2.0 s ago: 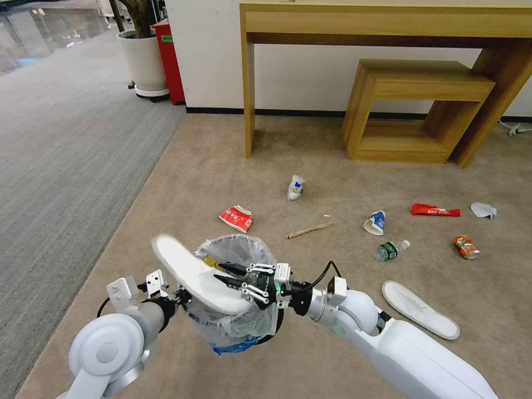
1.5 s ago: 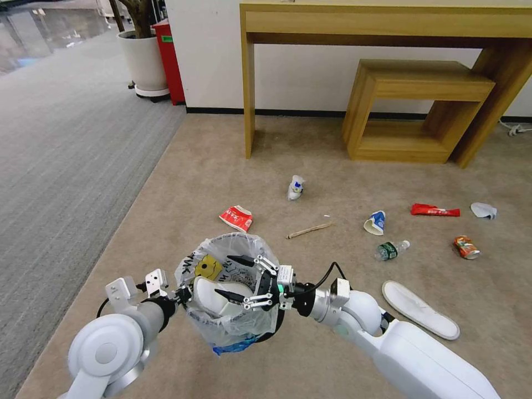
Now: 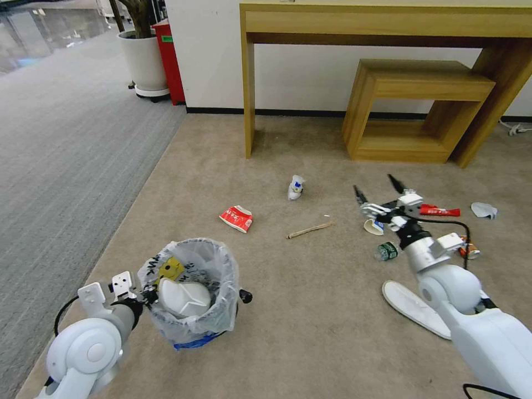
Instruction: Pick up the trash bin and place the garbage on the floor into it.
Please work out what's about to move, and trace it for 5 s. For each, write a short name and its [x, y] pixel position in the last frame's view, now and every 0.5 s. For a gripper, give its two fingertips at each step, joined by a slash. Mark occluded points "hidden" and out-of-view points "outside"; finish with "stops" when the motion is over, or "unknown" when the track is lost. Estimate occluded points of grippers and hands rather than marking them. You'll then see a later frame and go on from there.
white slipper: [421, 310] [421, 310] [422, 313] [426, 322] [429, 327] stops
robot's right gripper: [396, 177]/[361, 188] [418, 200]/[381, 208] [419, 208]/[383, 215] [416, 210]/[385, 216] [416, 211]/[383, 219] [425, 237]/[393, 254] [423, 252]/[398, 278] [414, 278]/[398, 310] [426, 295]/[408, 326] [431, 294]/[411, 321] [433, 308]/[413, 334]

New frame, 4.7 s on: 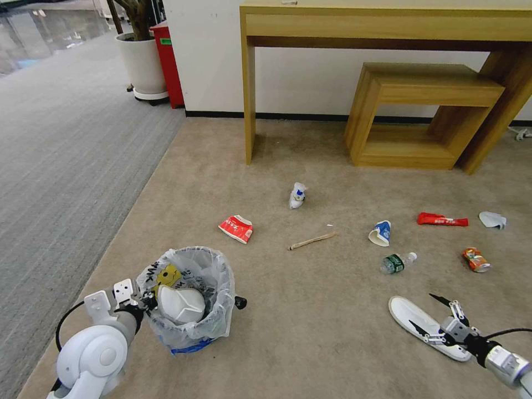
robot's right gripper: [432, 297]/[412, 323] [435, 313]/[415, 337] [439, 318]/[418, 341] [439, 318]/[417, 339] [438, 318]/[417, 336] [439, 316]/[417, 333] [443, 316]/[421, 332] [436, 313]/[414, 329] [432, 314]/[410, 329] [428, 315]/[411, 326] [419, 318]/[415, 321]

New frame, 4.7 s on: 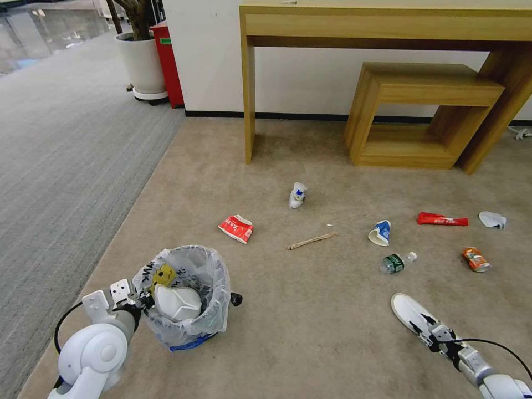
trash bin with plastic liner: [183, 298] [182, 298] [184, 299] [188, 302] [192, 304] [197, 305] [202, 306] [212, 308] [224, 307] [226, 300] [227, 292]
white slipper: [176, 303] [176, 303] [179, 304] [182, 307] [186, 309] [191, 310] [196, 310] [205, 312] [217, 310] [219, 301] [221, 295]
white slipper: [427, 327] [426, 327] [419, 318] [407, 305] [395, 291] [364, 271] [334, 250] [299, 232] [258, 232] [229, 226] [204, 228]
robot's left gripper: [150, 294]/[150, 294] [150, 294]/[150, 294] [150, 295]/[150, 295] [156, 299]/[156, 299] [159, 300]/[160, 300] [164, 300]/[164, 300] [170, 299]/[170, 299] [181, 298]/[182, 298] [193, 296]/[193, 296] [194, 288]/[194, 288] [196, 281]/[196, 281]
robot's right gripper: [424, 316]/[413, 323] [416, 320]/[415, 320] [414, 319]/[414, 319] [402, 299]/[402, 299] [392, 282]/[392, 282] [375, 264]/[375, 264] [335, 246]/[335, 246] [302, 230]/[302, 230] [269, 231]/[269, 231] [241, 224]/[241, 224] [216, 225]/[216, 225]

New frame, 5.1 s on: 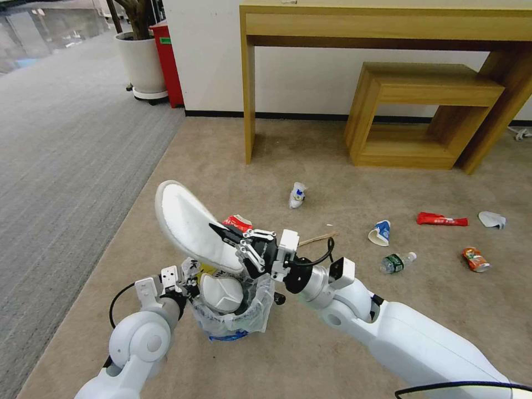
trash bin with plastic liner: [227, 290] [227, 285] [227, 283] [228, 283] [229, 283] [225, 283] [224, 283] [209, 284] [187, 288] [179, 288] [178, 288]
white slipper: [221, 293] [219, 290] [219, 290] [220, 291] [220, 292] [214, 289] [214, 288] [200, 286] [180, 289] [172, 290] [171, 290]
white slipper: [199, 229] [184, 240] [185, 253] [182, 257] [180, 261] [227, 294] [229, 294] [211, 293] [190, 297] [183, 297] [182, 297]
robot's left gripper: [196, 280]/[196, 280] [193, 276]/[194, 276] [194, 273]/[194, 273] [192, 273]/[193, 273] [193, 274]/[193, 274] [192, 274]/[192, 274] [192, 274]/[192, 274] [174, 274]/[175, 274] [156, 279]/[157, 279] [143, 280]/[143, 280] [145, 281]/[145, 281]
robot's right gripper: [210, 227]/[210, 227] [199, 238]/[199, 238] [198, 250]/[197, 250] [191, 256]/[191, 257] [192, 258]/[192, 258] [200, 245]/[190, 266] [218, 230]/[200, 266] [279, 181]/[251, 206] [352, 184]/[321, 197] [420, 194]/[384, 201] [417, 200]/[382, 207]

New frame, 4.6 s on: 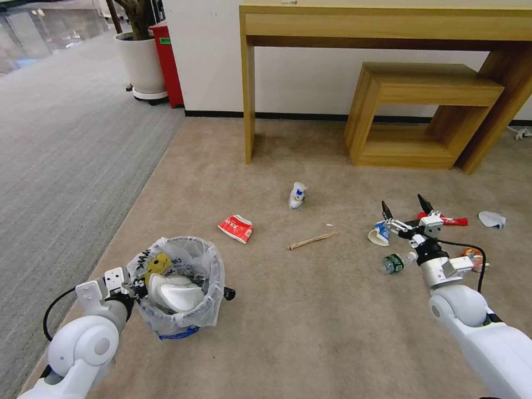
robot's right gripper: [420, 196]/[383, 203] [417, 201]/[382, 208] [416, 201]/[381, 209] [416, 202]/[381, 210] [416, 203]/[383, 210] [419, 205]/[387, 212] [421, 204]/[385, 213] [426, 205]/[389, 214] stops

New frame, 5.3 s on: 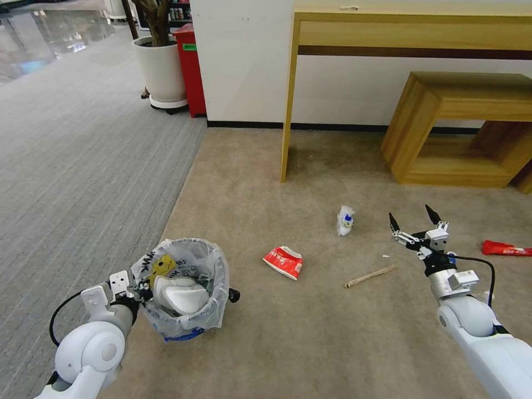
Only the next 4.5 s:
white slipper: [175, 292] [175, 292] [175, 292] [176, 293] [177, 293] [180, 295] [181, 296] [182, 297] stops
robot's left gripper: [148, 282]/[149, 282] [148, 282]/[148, 282] [148, 282]/[149, 282] [149, 283]/[149, 283] [150, 284]/[150, 284] [153, 286]/[153, 286] [153, 287]/[154, 287] [156, 288]/[156, 288] stops
robot's right gripper: [427, 207]/[390, 215] [428, 207]/[391, 215] [428, 207]/[391, 215] [398, 211]/[366, 226] [354, 224]/[330, 248] [331, 236]/[310, 263] [317, 254]/[298, 281] [320, 278]/[303, 308] [322, 285]/[306, 312] [326, 279]/[306, 305]

